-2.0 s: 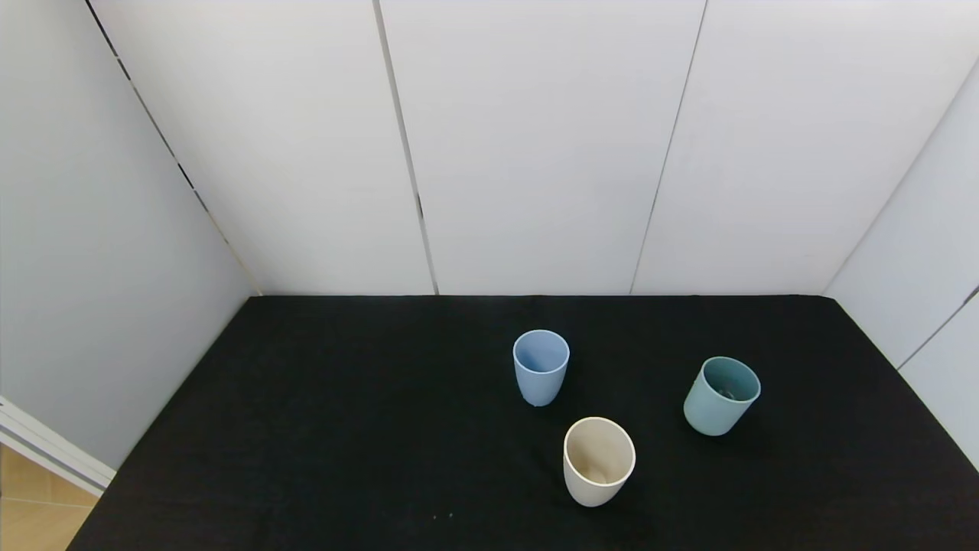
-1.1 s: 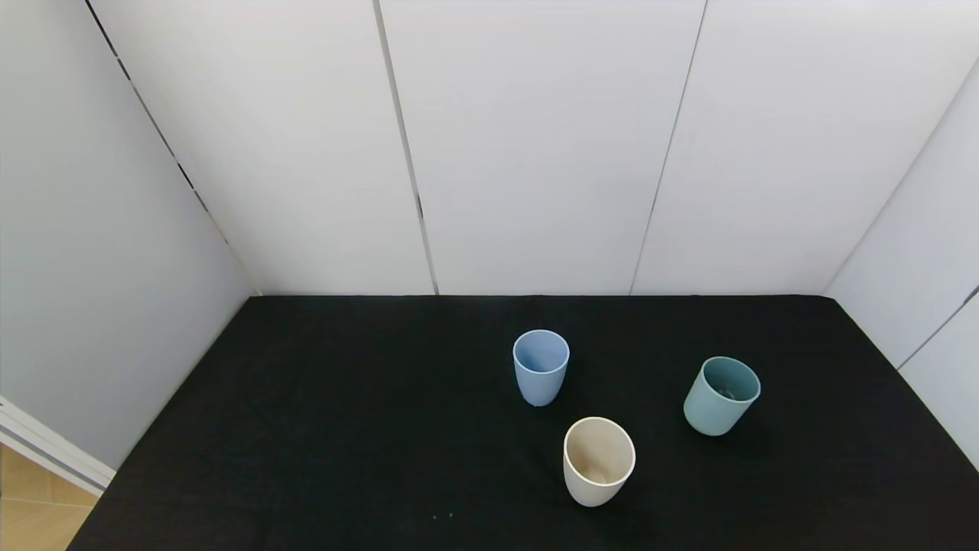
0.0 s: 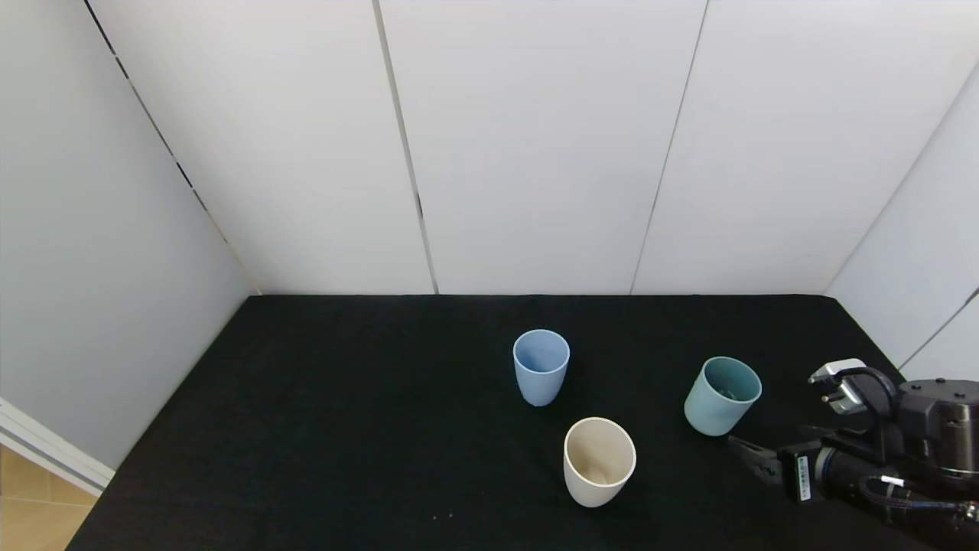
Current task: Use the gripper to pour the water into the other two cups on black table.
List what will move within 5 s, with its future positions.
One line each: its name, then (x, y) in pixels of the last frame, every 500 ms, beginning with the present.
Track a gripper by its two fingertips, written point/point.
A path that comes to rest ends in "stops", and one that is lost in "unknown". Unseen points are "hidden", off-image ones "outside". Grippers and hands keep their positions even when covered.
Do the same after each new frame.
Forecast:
teal cup: (720, 396) (720, 396) (720, 396) (720, 396) (722, 395) (728, 391) (728, 370) (717, 328) (684, 299) (645, 290) (614, 283)
robot's right gripper: (736, 442)/(802, 430) (705, 433)/(767, 420) (691, 406)/(750, 395) (689, 393)/(748, 384) (697, 393)/(740, 387) (701, 388)/(742, 383) (704, 372)/(746, 366) (688, 327)/(731, 318) (658, 300)/(699, 280) (625, 307)/(662, 279) (602, 302)/(634, 266)

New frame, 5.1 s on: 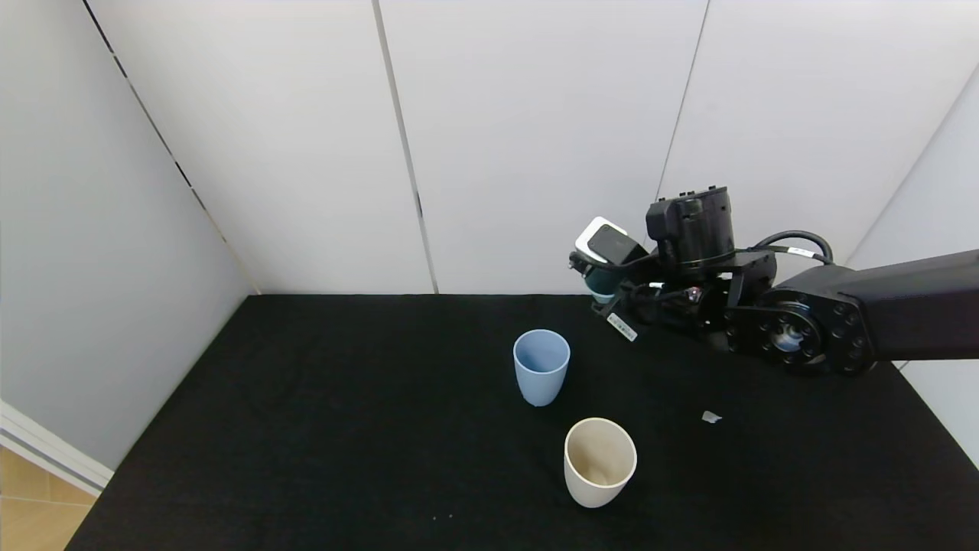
teal cup: (610, 282) (598, 285) (586, 289) (578, 295) (575, 297) (571, 298) (568, 298) (565, 298) (565, 298) (570, 296) (587, 292)
robot's right gripper: (600, 303)/(631, 267) (590, 312)/(616, 271) (582, 316)/(601, 272) (577, 320)/(588, 275) (578, 322)/(582, 276) (585, 317)/(583, 272) (580, 316)/(575, 272) (580, 315)/(573, 272) (578, 316)/(572, 273) (576, 313)/(576, 269) (578, 314)/(595, 271)

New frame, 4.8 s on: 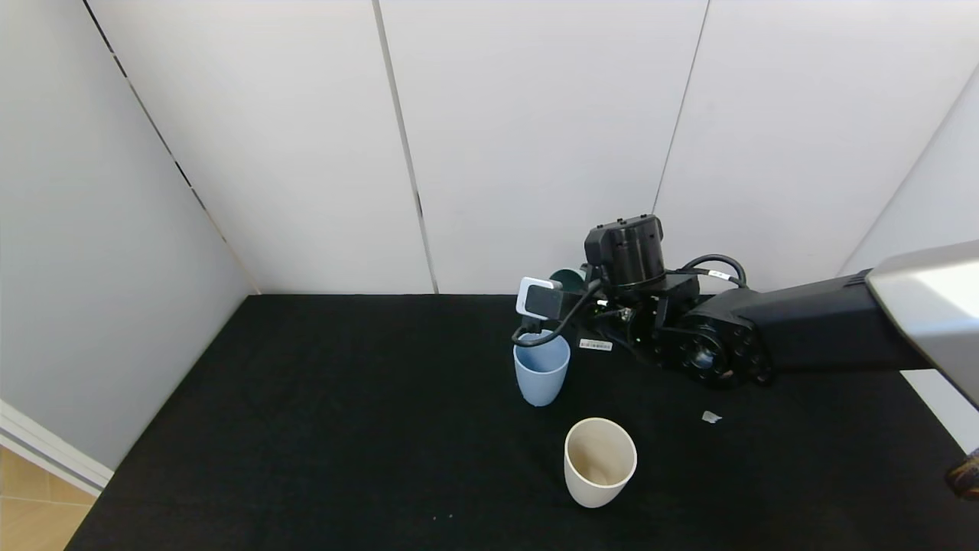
teal cup: (575, 292) (606, 292) (651, 304) (688, 327) (685, 364) (677, 391) (661, 398) (647, 402) (647, 400) (655, 394) (660, 383)
robot's right gripper: (575, 315)/(584, 271) (596, 315)/(620, 273) (637, 329)/(671, 288) (671, 349)/(709, 305) (671, 395)/(707, 343) (661, 416)/(689, 360) (652, 426)/(670, 368) (650, 421)/(657, 364) (652, 417)/(652, 360) (665, 410)/(657, 354) (673, 392)/(660, 338)

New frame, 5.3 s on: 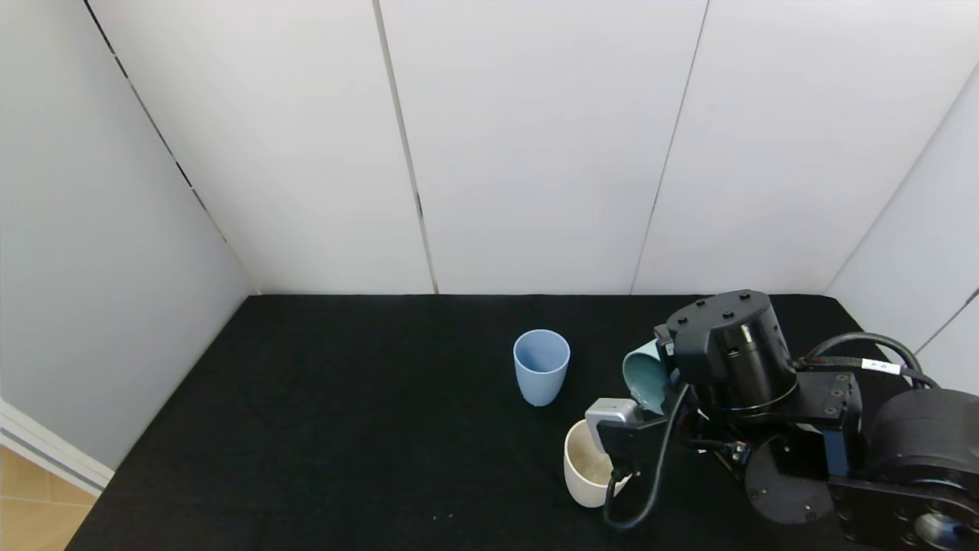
teal cup: (664, 375) (662, 372) (664, 386) (694, 372) (755, 342) (805, 316) (803, 319) (770, 344) (754, 361) (739, 378) (727, 393)
robot's right gripper: (679, 387)/(663, 333) (678, 383)/(662, 329) (672, 398)/(671, 342) (670, 413)/(695, 359) (722, 358)/(764, 323) (772, 315)/(813, 301) (776, 326)/(814, 314) (744, 343)/(779, 331) (710, 387)/(742, 374) (706, 390)/(737, 376) (701, 395)/(733, 382)

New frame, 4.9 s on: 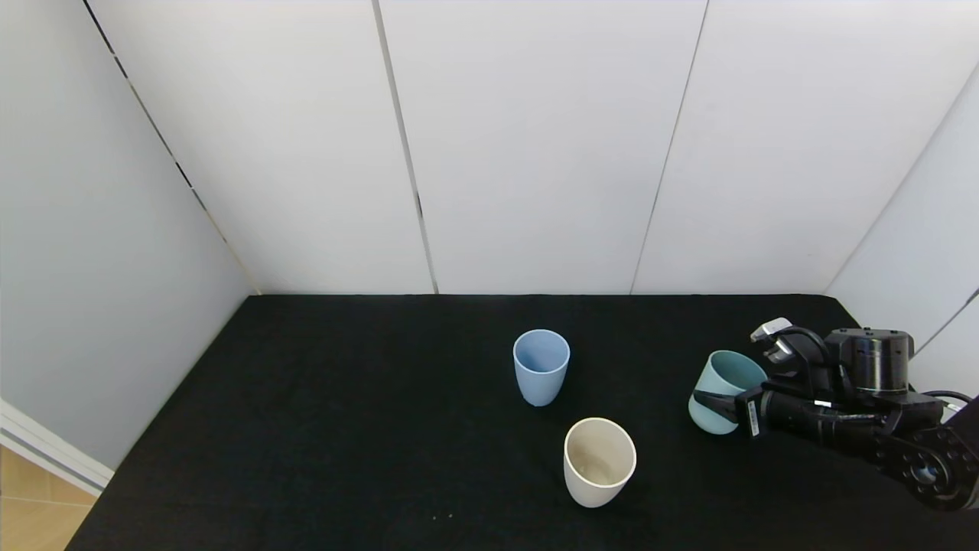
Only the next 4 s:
robot's right gripper: (701, 394)/(733, 381) (700, 397)/(735, 382) (698, 397)/(740, 379) (707, 375)/(755, 357) (741, 328)/(796, 309) (832, 345)/(904, 327) outside outside outside

